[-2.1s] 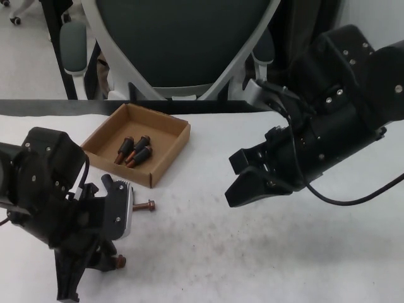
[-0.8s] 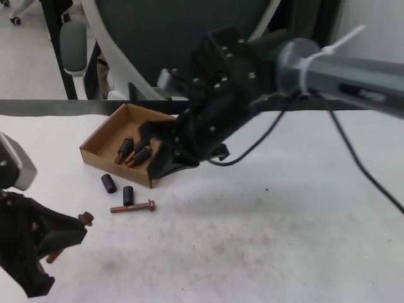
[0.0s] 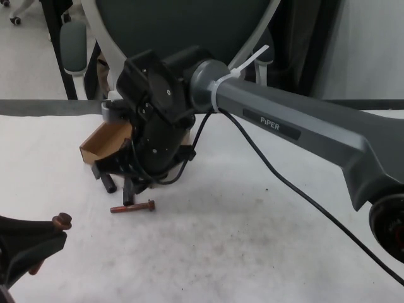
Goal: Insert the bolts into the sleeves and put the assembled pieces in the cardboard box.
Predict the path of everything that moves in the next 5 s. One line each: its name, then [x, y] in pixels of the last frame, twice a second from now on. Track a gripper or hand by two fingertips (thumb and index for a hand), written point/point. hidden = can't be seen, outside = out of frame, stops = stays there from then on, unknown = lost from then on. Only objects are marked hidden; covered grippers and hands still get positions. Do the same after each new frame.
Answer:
copper-colored flange bolt: [49, 244] [49, 243] [49, 243] [51, 226] [51, 197] [81, 180] [132, 172] [182, 163] [194, 154] [198, 147] [206, 153]
black cylindrical sleeve: [128, 195] [128, 195] [128, 195] [133, 189] [153, 147] [176, 148] [195, 192] [214, 236] [215, 235] [212, 223] [211, 214]
left gripper: [64, 244]/[63, 228] [64, 244]/[63, 228] [64, 244]/[63, 227] [65, 226]/[62, 210] [65, 195]/[61, 180] [95, 176]/[89, 163] [144, 167]/[138, 154] [193, 157]/[186, 145] [205, 146]/[197, 135] [208, 139]/[201, 128] [217, 146]/[209, 133]
right gripper: [126, 198]/[140, 190] [125, 199]/[137, 194] [123, 201]/[135, 198] [127, 195]/[139, 193] [147, 153]/[158, 151] [169, 156]/[180, 151] [187, 204]/[199, 192] [206, 252]/[217, 234] [207, 251]/[219, 232] [203, 237]/[216, 219] [202, 228]/[215, 210]

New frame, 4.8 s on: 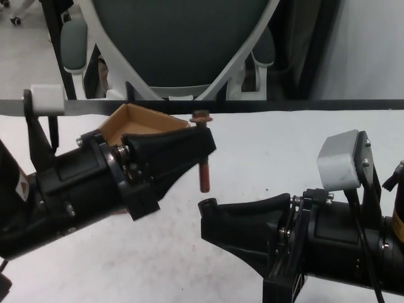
copper-colored flange bolt: [203, 151] [210, 156] [211, 156] [210, 153] [209, 150] [209, 151] [210, 145] [216, 152] [229, 129] [209, 116] [182, 109]
black cylindrical sleeve: [210, 214] [211, 213] [212, 210] [213, 205] [211, 200] [210, 196] [213, 169] [217, 154] [229, 118] [208, 105] [179, 100]
left gripper: [214, 143]/[206, 131] [222, 150]/[214, 136] [224, 149]/[216, 135] [223, 146]/[215, 132] [222, 143]/[214, 129] [222, 143]/[214, 129] [223, 137]/[214, 124] [228, 143]/[210, 122] [178, 130]/[152, 114] [148, 152]/[134, 139] [127, 182]/[129, 173]
right gripper: [202, 229]/[215, 211] [203, 226]/[216, 209] [204, 223]/[217, 206] [204, 218]/[217, 202] [203, 213]/[216, 197] [201, 208]/[215, 192] [201, 182]/[216, 166] [207, 168]/[222, 152] [216, 130]/[231, 116] [198, 114]/[210, 103] [173, 106]/[181, 97]

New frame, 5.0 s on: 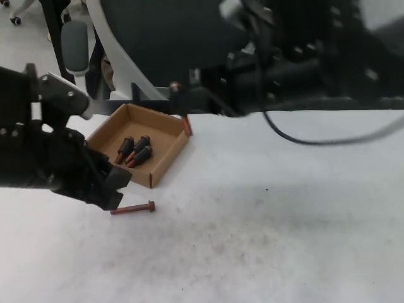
copper-colored flange bolt: [182, 109] [140, 101] [145, 116] [153, 129] [155, 136] [162, 147] [162, 151] stops
black cylindrical sleeve: [179, 100] [138, 93] [142, 109] [151, 123] [154, 131] [164, 142] [165, 146] stops
copper-colored flange bolt: [134, 208] [134, 208] [134, 208] [134, 208] [134, 208] [134, 208] [134, 208] [136, 208] [98, 192] [51, 172] [3, 108]
left gripper: [127, 182]/[129, 173] [124, 185]/[124, 174] [126, 199]/[129, 187] [129, 206]/[131, 195] [134, 212]/[135, 200] [137, 214]/[139, 203] [140, 214]/[140, 203] [142, 210]/[139, 200] [106, 191]/[103, 181] [60, 169]/[59, 160] [15, 105]/[9, 94]
right gripper: [173, 106]/[181, 97] [131, 97]/[141, 90] [138, 115]/[148, 107] [146, 128]/[156, 121] [148, 135]/[159, 129] [144, 133]/[161, 135] [166, 99]/[182, 97] [187, 86]/[199, 86] [170, 94]/[182, 91] [145, 104]/[157, 97] [124, 142]/[138, 130]
hand on the left: outside outside outside outside outside outside outside outside outside [110, 14]/[107, 26] [105, 54]/[100, 62]
hand on the right: outside outside outside outside outside outside outside outside outside [114, 11]/[110, 15] [110, 79]/[107, 92]

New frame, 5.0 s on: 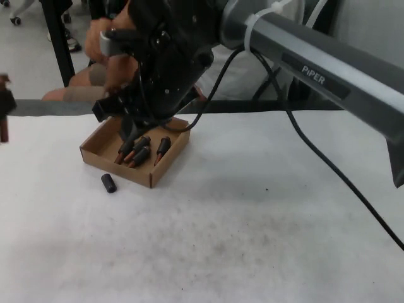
copper-colored flange bolt: [3, 108] hidden hidden hidden hidden hidden hidden hidden hidden hidden [7, 90]
black cylindrical sleeve: [109, 184] [109, 184] [109, 184] [109, 184] [109, 184] [110, 184] [112, 184] [114, 184] [115, 165] [113, 119] [119, 86]
left gripper: [15, 105]/[9, 94] outside outside outside outside outside outside outside outside outside [16, 85]/[10, 74]
right gripper: [124, 142]/[138, 130] [109, 172]/[129, 168] [104, 175]/[124, 170] [99, 177]/[119, 172] [94, 179]/[114, 174] [98, 182]/[116, 178] [103, 185]/[118, 182] [107, 188]/[121, 186] [108, 169]/[121, 167] [106, 122]/[120, 120] [111, 90]/[126, 87]
hand on the left: [105, 54]/[100, 62] [109, 90]/[102, 98] [106, 96]/[102, 104] [104, 101]/[103, 109] [101, 107]/[103, 114] [101, 106]/[99, 113] [100, 105]/[96, 112] [100, 104]/[92, 112] [103, 101]/[96, 109] [109, 97]/[101, 104] [98, 78]/[88, 87]

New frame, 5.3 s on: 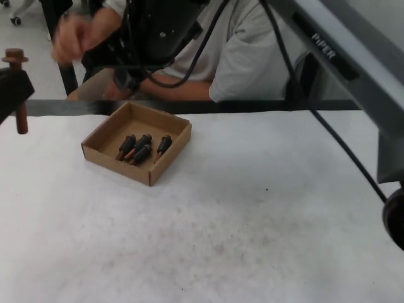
copper-colored flange bolt: [18, 91] [30, 94] [29, 90] [58, 94] [64, 76] [118, 88] [151, 95] [159, 97] [173, 104] [181, 107] [192, 106]
black cylindrical sleeve: [127, 81] [166, 57] [216, 49] [252, 109] [213, 210] [210, 212] [208, 199] [207, 182] [205, 172] stops
left gripper: [32, 87]/[25, 74] [45, 90]/[36, 77] [44, 86]/[35, 73] [75, 90]/[66, 76] [77, 71]/[68, 57] [130, 83]/[121, 69] [163, 90]/[154, 76] [170, 93]/[162, 79] [185, 101]/[177, 86] [193, 104]/[185, 88] [204, 103]/[195, 87]
right gripper: [119, 86]/[134, 83] [158, 62]/[174, 62] [205, 54]/[223, 56] [244, 115]/[252, 101] [204, 215]/[211, 195] [200, 219]/[209, 198] [199, 208]/[209, 186] [197, 192]/[209, 169] [194, 181]/[207, 158] stops
hand on the left: [80, 51]/[68, 61] outside outside [41, 69]/[19, 73] outside outside outside outside [74, 80]/[79, 86] [81, 94]/[74, 100] [52, 44]/[39, 50]

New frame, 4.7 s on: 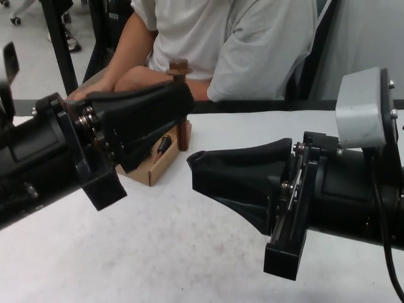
copper-colored flange bolt: [181, 105] [199, 106] [187, 99] [185, 98] [188, 101] [192, 104] [193, 99] [195, 93] [197, 92] [199, 108] [200, 117]
black cylindrical sleeve: [203, 170] [203, 170] [202, 171] [203, 170] [204, 168] [205, 166] [206, 152] [206, 139] [206, 128] stops
left gripper: [193, 102]/[184, 86] [212, 104]/[203, 87] [200, 96]/[190, 79] [198, 94]/[188, 78] [201, 97]/[191, 81] [205, 100]/[195, 84] [206, 95]/[195, 79] [207, 89]/[196, 74] [208, 87]/[195, 72] [207, 98]/[189, 82] [206, 105]/[186, 88]
right gripper: [193, 179]/[206, 157] [193, 180]/[206, 157] [192, 180]/[206, 158] [192, 179]/[206, 157] [193, 177]/[207, 155] [194, 175]/[208, 153] [194, 161]/[208, 137] [194, 147]/[208, 120] [194, 136]/[208, 107] stops
hand on the left: [80, 96]/[71, 101] [33, 9]/[18, 16] outside outside outside [94, 62]/[114, 64] [94, 63]/[113, 65] [94, 65]/[113, 66] stops

